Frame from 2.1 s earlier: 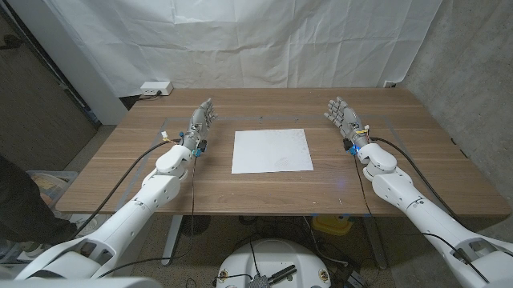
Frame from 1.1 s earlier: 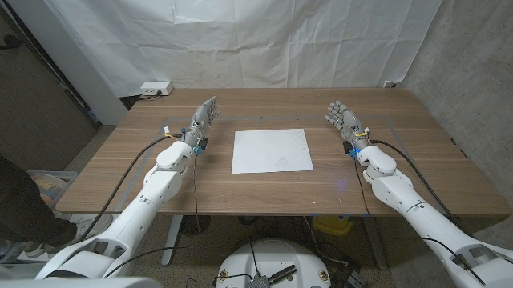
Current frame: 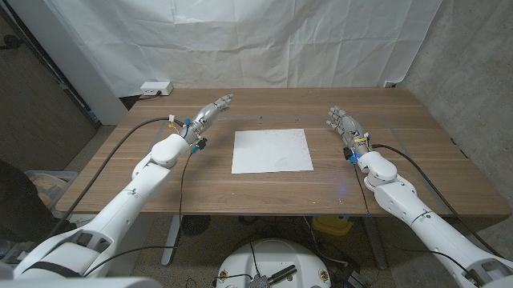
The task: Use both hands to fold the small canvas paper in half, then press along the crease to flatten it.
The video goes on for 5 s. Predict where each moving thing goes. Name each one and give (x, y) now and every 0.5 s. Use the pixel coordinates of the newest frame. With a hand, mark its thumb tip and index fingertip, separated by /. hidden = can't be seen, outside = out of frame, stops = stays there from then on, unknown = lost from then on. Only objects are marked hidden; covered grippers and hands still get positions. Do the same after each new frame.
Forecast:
left robot hand: (228, 108)/(232, 94) (234, 109)/(238, 100) (238, 114)/(242, 108) (238, 121)/(241, 115) (236, 127)/(240, 122) (236, 132)/(241, 127) (237, 137)/(244, 134) (237, 139)/(244, 138) stops
right robot hand: (327, 122)/(335, 106) (325, 124)/(331, 109) (323, 125)/(327, 111) (320, 126)/(323, 113) (317, 128)/(318, 114) (315, 128)/(315, 115) (314, 130)/(313, 118) (313, 133)/(309, 119) (313, 137)/(308, 122) (308, 137)/(303, 122) (304, 137)/(298, 124)

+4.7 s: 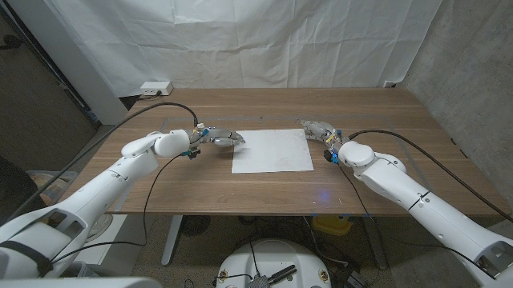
left robot hand: (239, 142)/(245, 142) (240, 142)/(245, 142) (241, 142)/(246, 141) (241, 141)/(246, 141) (242, 141)/(247, 140) (242, 140)/(247, 139) (242, 139)/(247, 138) (242, 138)/(248, 137) (245, 137)/(251, 136) stops
right robot hand: (306, 137)/(301, 122) (303, 137)/(296, 125) (304, 134)/(296, 123) (305, 130)/(296, 122) (301, 125)/(297, 124) (298, 119)/(298, 126) (298, 121)/(298, 129) (300, 122)/(299, 133) (307, 121)/(305, 133) (310, 120)/(310, 131) (309, 122)/(311, 132)

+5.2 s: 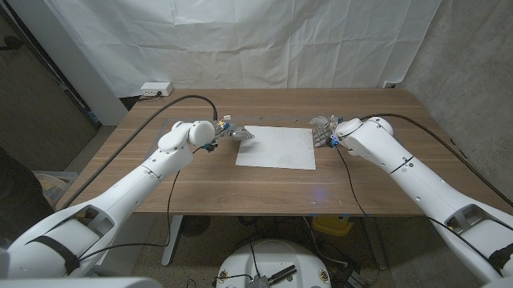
white canvas paper: (277, 147) (276, 146) (271, 145) (268, 144) (265, 143) (264, 142) (268, 141) (270, 140) (266, 140) (261, 141) (259, 142)
right robot hand: (309, 122)/(312, 133) (306, 123)/(306, 133) (302, 122)/(298, 132) (298, 120)/(291, 130) (296, 118)/(287, 127) (295, 117)/(285, 126) (296, 120)/(290, 127) (295, 123)/(292, 128) (289, 124)/(283, 130) (281, 126)/(271, 132) (278, 127)/(266, 132)

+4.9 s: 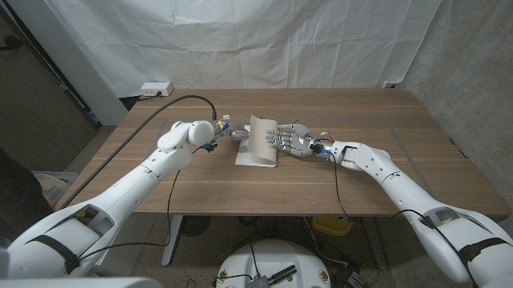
left robot hand: (248, 136)/(254, 136) (248, 136)/(254, 136) (248, 135)/(254, 136) (249, 135)/(254, 136) (248, 136)/(252, 136) (245, 129)/(248, 128) (242, 113)/(241, 110) (244, 115)/(244, 109) (247, 124)/(252, 122) (248, 132)/(254, 131) (248, 134)/(254, 134)
right robot hand: (278, 126)/(266, 132) (276, 127)/(264, 133) (269, 129)/(258, 134) (267, 131)/(255, 136) (265, 132)/(253, 137) (265, 132)/(254, 138) (265, 133)/(255, 138) (266, 132)/(256, 138) (266, 131)/(256, 136) (266, 129)/(256, 134) (266, 124)/(257, 129)

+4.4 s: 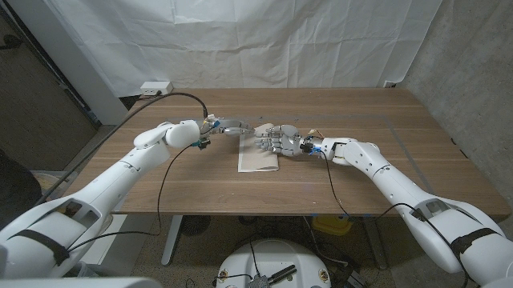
right robot hand: (266, 130)/(256, 135) (266, 125)/(256, 130) (266, 120)/(257, 125) (265, 115)/(258, 119) (265, 111)/(260, 117) (264, 115)/(262, 121) (262, 120)/(264, 126) (260, 123)/(265, 130) stops

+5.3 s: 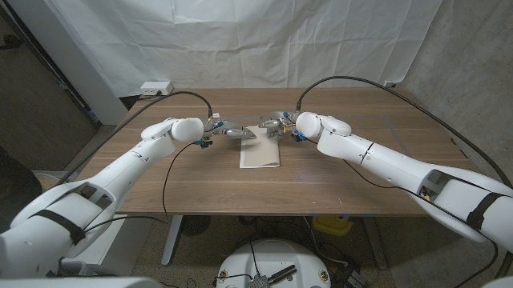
right robot hand: (258, 126)/(268, 134) (261, 124)/(270, 133) (263, 122)/(272, 131) (265, 124)/(275, 135) (264, 130)/(274, 142) (264, 130)/(273, 144) (264, 129)/(274, 142) (264, 127)/(274, 140) (264, 128)/(274, 143) (263, 133)/(273, 149) (261, 136)/(271, 152)

